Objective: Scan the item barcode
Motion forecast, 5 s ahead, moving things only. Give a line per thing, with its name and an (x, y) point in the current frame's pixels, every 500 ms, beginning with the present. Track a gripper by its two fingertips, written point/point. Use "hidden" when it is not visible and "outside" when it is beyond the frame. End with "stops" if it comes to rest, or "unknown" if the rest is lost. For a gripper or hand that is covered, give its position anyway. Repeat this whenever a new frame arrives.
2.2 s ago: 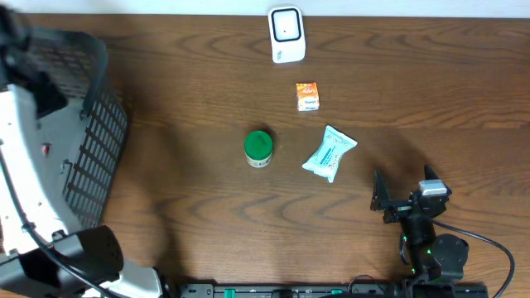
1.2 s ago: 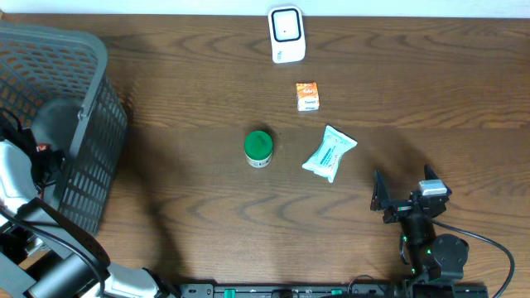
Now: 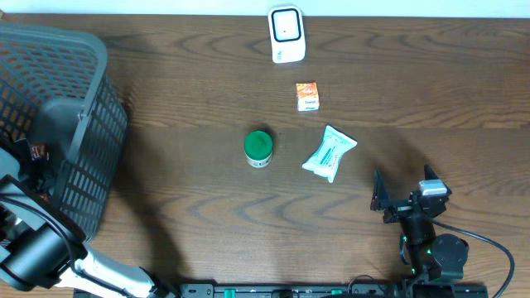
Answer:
red candy bar: (39, 175) (37, 143) (45, 83) (184, 62) (258, 87) (309, 120) (320, 131) (315, 127) (310, 123) (312, 126) (326, 140)
robot's left gripper: (37, 192)/(40, 191) (35, 140)/(38, 139) (50, 90)/(52, 88) (196, 82)/(198, 84) (260, 100)/(260, 103) (313, 141)/(312, 142) (316, 147)/(316, 148) (306, 138)/(306, 138) (304, 136)/(304, 136) (301, 140)/(302, 140) (318, 157)/(320, 158)

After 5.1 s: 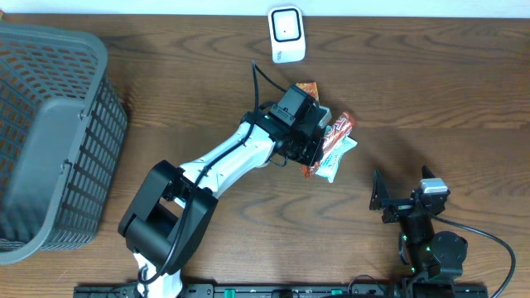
red candy bar: (330, 144) (318, 157) (311, 178) (306, 187) (301, 188) (301, 188) (301, 188) (301, 188) (300, 192) (302, 196) (318, 186)
robot's left gripper: (318, 155)/(320, 155) (315, 164)/(317, 164) (300, 189)/(315, 188) (290, 183)/(324, 181) (284, 151)/(322, 154) (201, 85)/(250, 84) (170, 109)/(218, 103) (170, 111)/(218, 105) (169, 118)/(217, 113) (166, 129)/(215, 125) (166, 129)/(215, 125)
robot's right gripper: (377, 171)/(420, 167) (377, 171)/(420, 167) (377, 171)/(420, 167) (377, 171)/(420, 167) (359, 180)/(395, 168) (342, 176)/(369, 172) (309, 180)/(326, 179) (295, 181)/(317, 176) (285, 188)/(301, 186) (298, 194)/(298, 194) (344, 162)/(344, 162)

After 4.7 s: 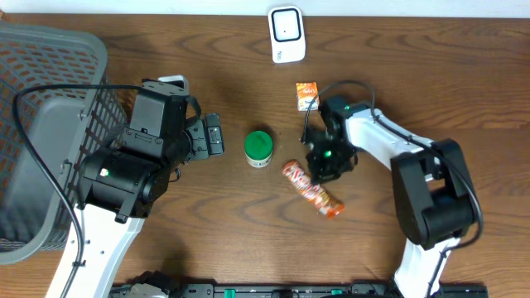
red candy bar: (313, 190) (322, 183) (322, 183) (330, 165) (339, 146) hidden (331, 141) (330, 143) (322, 153) (321, 157) (321, 159)
teal wipes packet: hidden (334, 147) hidden hidden (340, 137) (344, 134) (348, 132) (348, 132) hidden hidden hidden
robot's right gripper: (313, 183)/(313, 183) (331, 171)/(346, 165) (311, 182)/(331, 171) (318, 186)/(318, 186) (340, 152)/(340, 152) (358, 110)/(358, 110) (340, 135)/(342, 133) (319, 166)/(335, 149) (317, 127)/(317, 127) (313, 149)/(313, 149) (296, 162)/(322, 151)

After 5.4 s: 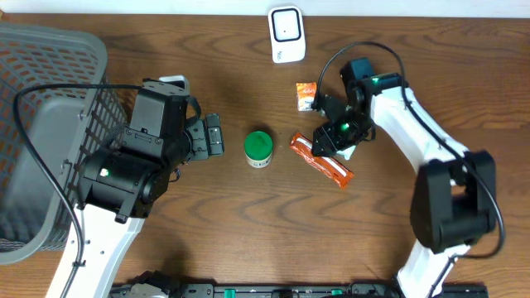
red candy bar: (321, 161) (321, 161) (321, 161) (319, 162) (320, 161) (333, 140) hidden hidden hidden (323, 146) (321, 151)
teal wipes packet: (348, 132) (349, 132) (349, 131) (351, 131) (353, 131) (360, 128) stops
robot's right gripper: (313, 154)/(329, 146) (310, 158)/(327, 149) (316, 168)/(329, 162) (312, 161)/(319, 158) (315, 160)/(315, 160) (337, 128)/(337, 128) (340, 104)/(340, 104) (332, 105)/(332, 105) (329, 130)/(329, 130) (315, 154)/(321, 147) (301, 159)/(323, 139)

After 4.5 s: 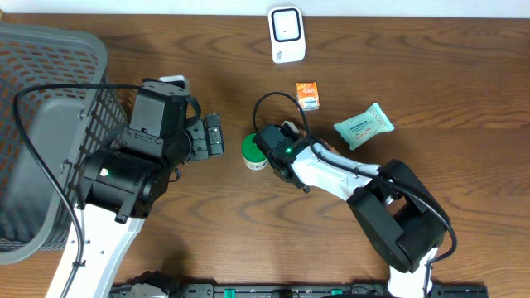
red candy bar: (323, 146) (321, 151) (323, 153) (326, 153) (326, 141) (324, 141) (323, 141) (324, 104) (324, 70) hidden hidden
robot's right gripper: (315, 154)/(321, 147) (301, 159)/(323, 139) (311, 151)/(326, 138) (321, 155)/(325, 152) (322, 144)/(322, 144) (313, 148)/(313, 148) (317, 148)/(317, 148) (320, 100)/(320, 100) (317, 59)/(317, 59) (308, 29)/(308, 29) (306, 34)/(306, 34)

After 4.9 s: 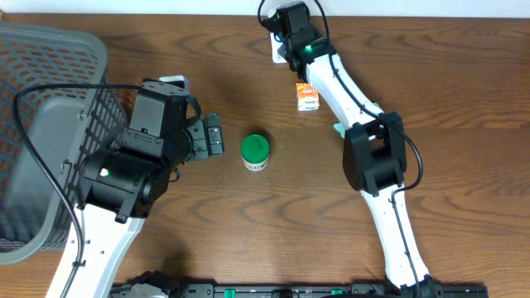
red candy bar: hidden (311, 45) hidden (515, 124) hidden hidden hidden hidden (527, 175) stops
teal wipes packet: (364, 127) (364, 127) (364, 127) (364, 127) (364, 127) (364, 127) (364, 127) (362, 126) (361, 126) (349, 126) (335, 127)
robot's right gripper: (303, 35)/(303, 35) (310, 46)/(310, 46) (402, 49)/(402, 49) (518, 115)/(518, 115) (525, 165)/outside (483, 73)/(526, 91) (364, 109)/(397, 128) (353, 118)/(381, 143) (347, 111)/(369, 131) (354, 119)/(358, 122) (330, 131)/(331, 132)

